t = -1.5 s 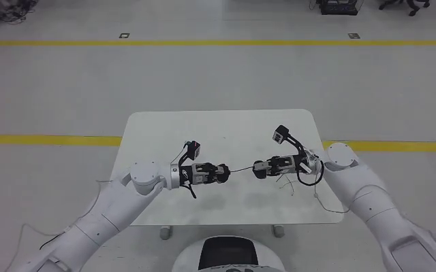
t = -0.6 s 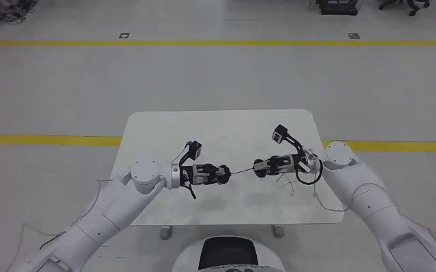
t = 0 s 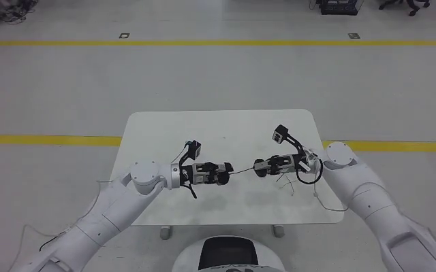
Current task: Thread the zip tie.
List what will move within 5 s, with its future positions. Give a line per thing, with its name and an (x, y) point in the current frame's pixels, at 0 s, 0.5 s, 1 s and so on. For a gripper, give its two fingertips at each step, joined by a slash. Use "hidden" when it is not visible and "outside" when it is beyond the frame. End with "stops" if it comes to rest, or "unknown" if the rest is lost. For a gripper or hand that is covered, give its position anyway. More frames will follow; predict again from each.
black zip tie: (243, 171) (241, 170) (239, 169) (238, 168) (237, 168) (236, 168) (236, 169) (236, 171) (235, 172) stops
robot's left gripper: (229, 174)/(231, 168) (224, 182)/(231, 160) (230, 176)/(234, 152) (233, 177)/(238, 154) (234, 179)/(239, 156) (238, 177)/(242, 159) (240, 173)/(242, 162) (241, 172)/(242, 163) (242, 174)/(244, 167) (244, 172)/(245, 170) (244, 171)/(244, 171)
robot's right gripper: (253, 168)/(253, 168) (252, 168)/(252, 168) (251, 165)/(251, 165) (248, 166)/(248, 166) (246, 166)/(246, 166) (246, 166)/(246, 166) (247, 166)/(247, 166) (248, 170)/(248, 170) (246, 172)/(246, 173) stops

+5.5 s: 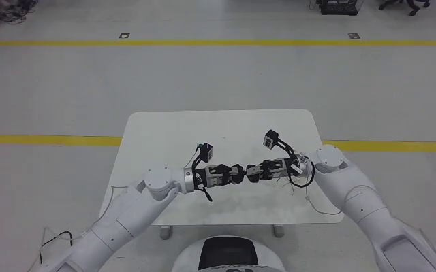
black zip tie: (233, 174) (225, 172) (225, 168) stops
robot's left gripper: (243, 171)/(243, 171) (236, 167)/(236, 167) (236, 163)/(236, 163) stops
robot's right gripper: (245, 173)/(245, 174) (255, 158)/(252, 173) (258, 156)/(254, 174) (258, 156)/(254, 174) (258, 156)/(254, 174) (258, 156)/(254, 174) (255, 156)/(255, 173) (254, 157)/(274, 170) (254, 157)/(274, 170) (269, 157)/(293, 160) (277, 170)/(304, 159)

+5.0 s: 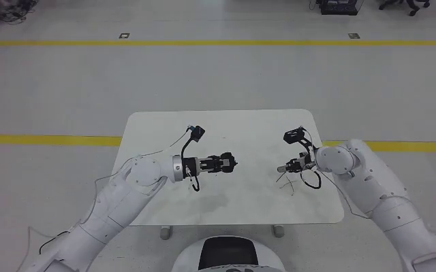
robot's right gripper: (277, 170)/(304, 159) (278, 172)/(305, 159) (279, 180)/(300, 157) (279, 185)/(296, 160) (281, 185)/(297, 157) (286, 191)/(298, 160) (284, 191)/(295, 160) (285, 190)/(294, 166) (287, 187)/(292, 173) (286, 189)/(290, 178) (279, 193)/(284, 180)

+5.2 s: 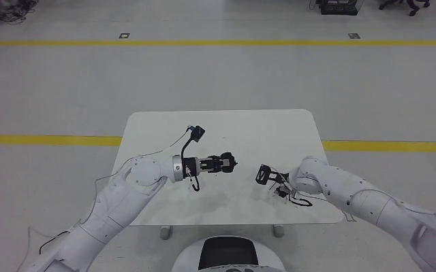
black zip tie: (280, 190) (280, 191) (280, 191) (279, 190) (278, 189) (277, 187) (279, 184) (280, 180) (279, 174) (277, 169) (275, 165)
robot's right gripper: (275, 194)/(279, 181) (280, 194)/(285, 182) (279, 196)/(284, 183) (279, 194)/(282, 186) (280, 191)/(280, 190) (280, 189)/(280, 189) (282, 184)/(282, 184) (283, 182)/(283, 182) (276, 174)/(276, 174) (265, 159)/(265, 159) (265, 159)/(265, 159)

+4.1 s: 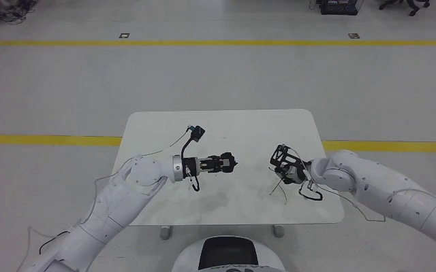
black zip tie: (279, 173) (277, 169) (275, 165) (273, 160) (273, 161) (273, 161) (273, 161) (273, 161) (267, 160) (257, 158) (257, 156)
robot's right gripper: (276, 174)/(276, 174) (263, 157)/(263, 157) (265, 159)/(265, 159) (272, 159)/(272, 158) (277, 158)/(277, 158) (272, 159)/(273, 159) (272, 159)/(273, 159) (272, 159)/(273, 159) (271, 157)/(272, 156) (256, 156)/(256, 156) (256, 155)/(256, 155)

